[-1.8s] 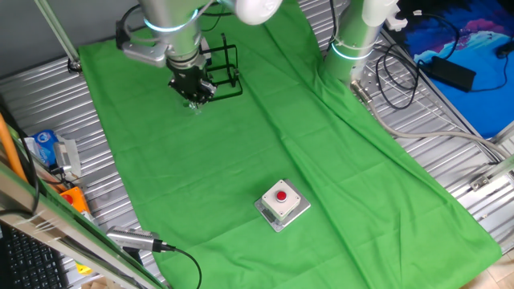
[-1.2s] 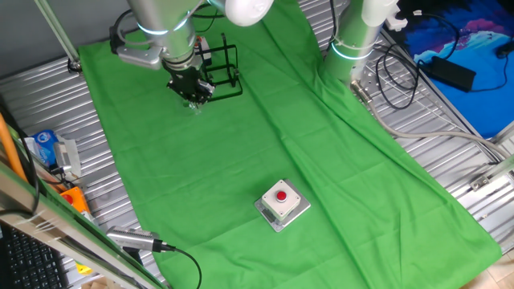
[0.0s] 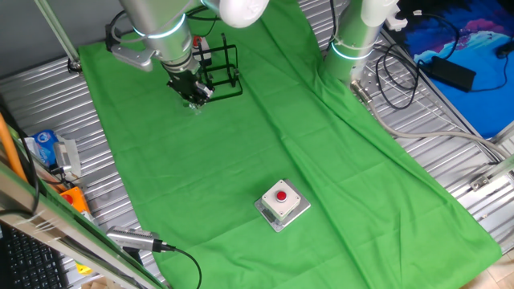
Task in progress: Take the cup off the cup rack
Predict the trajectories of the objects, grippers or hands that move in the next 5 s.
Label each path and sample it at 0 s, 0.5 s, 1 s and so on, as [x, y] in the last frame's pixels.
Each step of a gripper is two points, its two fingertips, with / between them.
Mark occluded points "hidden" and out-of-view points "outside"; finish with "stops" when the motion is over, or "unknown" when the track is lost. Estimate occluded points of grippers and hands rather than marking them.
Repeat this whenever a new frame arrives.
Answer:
gripper: [199, 106]/[199, 106] [199, 106]/[199, 106] [199, 106]/[199, 106] [199, 106]/[199, 106] [199, 102]/[195, 101] [195, 95]/[186, 95] [191, 86]/[168, 90] [187, 78]/[154, 86] [187, 77]/[154, 86] [188, 74]/[156, 83] [194, 74]/[161, 83]

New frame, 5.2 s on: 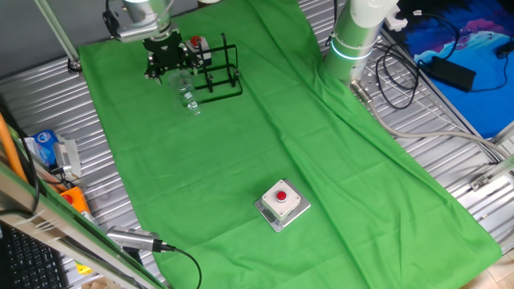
clear plastic cup: [185, 93] [186, 93] [186, 93] [186, 93] [185, 94] [183, 92] [178, 87] [173, 82] [172, 79] [174, 89] [176, 100]
gripper: [193, 75]/[161, 84] [196, 78]/[164, 86] [195, 80]/[163, 88] [195, 83]/[163, 91] [196, 85]/[166, 91] [193, 87]/[170, 91] [186, 79]/[162, 83] [181, 70]/[155, 73] [182, 68]/[156, 70] [178, 72]/[151, 73] [176, 86]/[150, 85]

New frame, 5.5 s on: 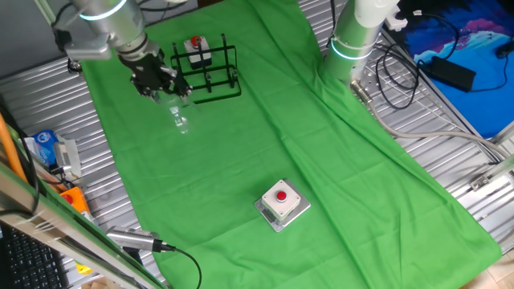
clear plastic cup: [178, 111] [190, 122] [200, 131] [204, 134] [204, 134] [203, 135] [202, 136] [202, 136] [204, 135] [207, 135] [209, 134]
gripper: [184, 99]/[158, 99] [195, 112]/[172, 111] [208, 123]/[185, 122] [212, 127]/[191, 126] [213, 127]/[191, 126] [212, 128]/[191, 126] [210, 130]/[189, 128] [210, 130]/[189, 128] [214, 128]/[185, 125] [215, 128]/[184, 124] [214, 119]/[183, 115]

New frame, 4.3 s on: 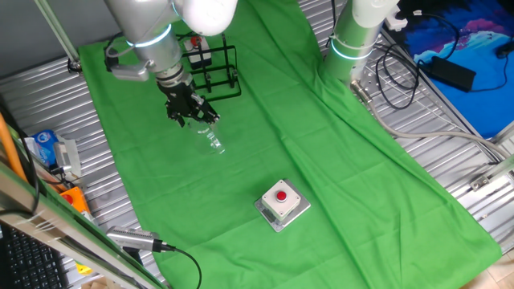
gripper: [214, 129]/[184, 126] [216, 122]/[185, 118] [211, 114]/[179, 111] [196, 113]/[169, 112] [193, 115]/[167, 114] [196, 118]/[164, 116] [198, 121]/[165, 120] [196, 123]/[165, 123] [187, 123]/[160, 124] [179, 118]/[152, 120] [177, 118]/[149, 119]

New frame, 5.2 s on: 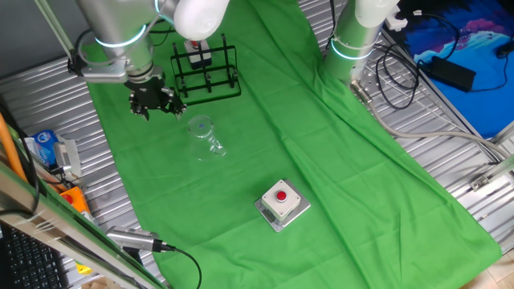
clear plastic cup: [206, 138] [206, 138] [206, 138] [206, 138] [206, 138] [205, 138] [204, 138] [201, 140] [198, 143] stops
gripper: [177, 118]/[150, 119] [191, 120]/[158, 116] [202, 127]/[170, 120] [206, 131]/[177, 121] [213, 133]/[186, 119] [213, 133]/[187, 120] [211, 133]/[190, 121] [206, 134]/[190, 122] [203, 135]/[188, 124] stops

